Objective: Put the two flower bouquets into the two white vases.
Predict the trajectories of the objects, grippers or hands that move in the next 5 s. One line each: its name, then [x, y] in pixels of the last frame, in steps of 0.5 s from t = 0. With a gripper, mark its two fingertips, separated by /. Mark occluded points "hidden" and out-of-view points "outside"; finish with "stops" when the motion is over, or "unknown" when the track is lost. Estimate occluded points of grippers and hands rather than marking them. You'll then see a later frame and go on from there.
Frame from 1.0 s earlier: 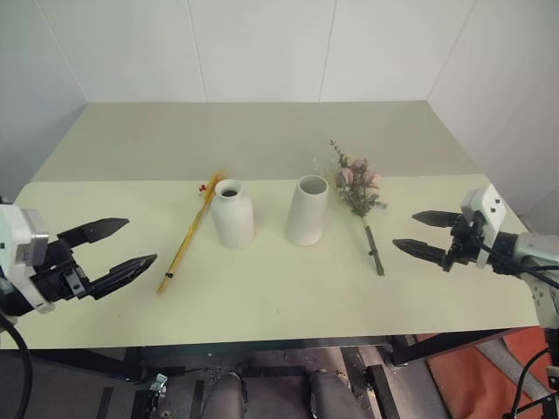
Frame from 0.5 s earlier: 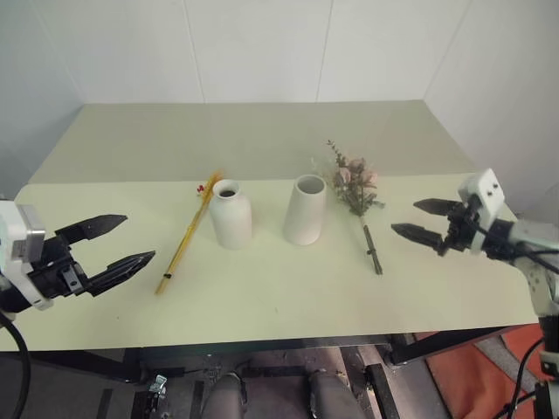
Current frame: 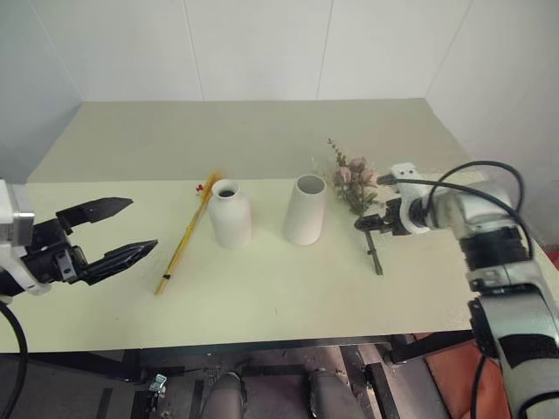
pink rose bouquet: [356, 196] [348, 194] [356, 170] [370, 106] [365, 31] [313, 52] [303, 87] [295, 107] [296, 102] stops
left gripper: [134, 201]/[158, 241] [141, 206]/[164, 247] [142, 208]/[166, 249] [145, 202]/[167, 242] [149, 189]/[168, 229] [151, 189]/[170, 229] [148, 191]/[169, 231] [141, 190]/[165, 225] [113, 223]/[149, 234] [171, 233]/[193, 244] [184, 236]/[207, 249]
right gripper: [383, 213]/[355, 225] [372, 217]/[347, 229] [365, 198]/[354, 201] [371, 132]/[363, 134] [350, 40]/[343, 42] [300, 90]/[293, 93] [291, 144]/[284, 148] [318, 164]/[304, 187] [335, 185]/[334, 219] [330, 206]/[341, 246] [329, 205]/[341, 245]

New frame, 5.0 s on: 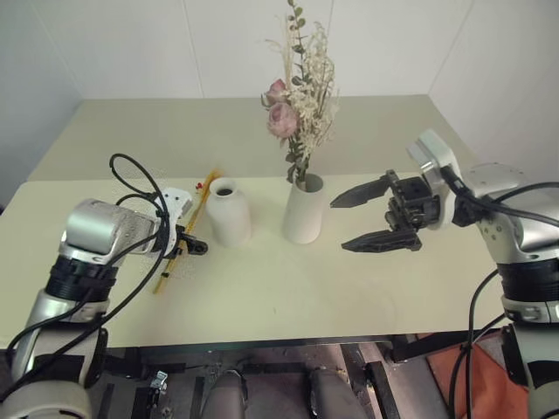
yellow wheat and flower bouquet: [188, 228] [192, 226] [149, 124] [153, 61] [197, 57] [215, 59] [221, 83] [223, 98] [225, 112] [226, 118] [226, 118]
left gripper: [184, 236]/[207, 249] [183, 233]/[190, 236] [151, 145]/[157, 147] [161, 88]/[167, 91] [202, 90]/[208, 94] [219, 92]/[225, 95] [217, 112]/[224, 118] [182, 145]/[196, 161] [147, 178]/[168, 204] [124, 197]/[147, 231] [124, 185]/[152, 221]
right gripper: [329, 205]/[341, 245] [329, 206]/[341, 249] [337, 204]/[346, 245] [349, 192]/[349, 230] [361, 176]/[350, 212] [361, 172]/[350, 208] [359, 175]/[349, 212] [357, 181]/[348, 219] [355, 187]/[347, 226] [356, 191]/[349, 228] [359, 190]/[352, 227]

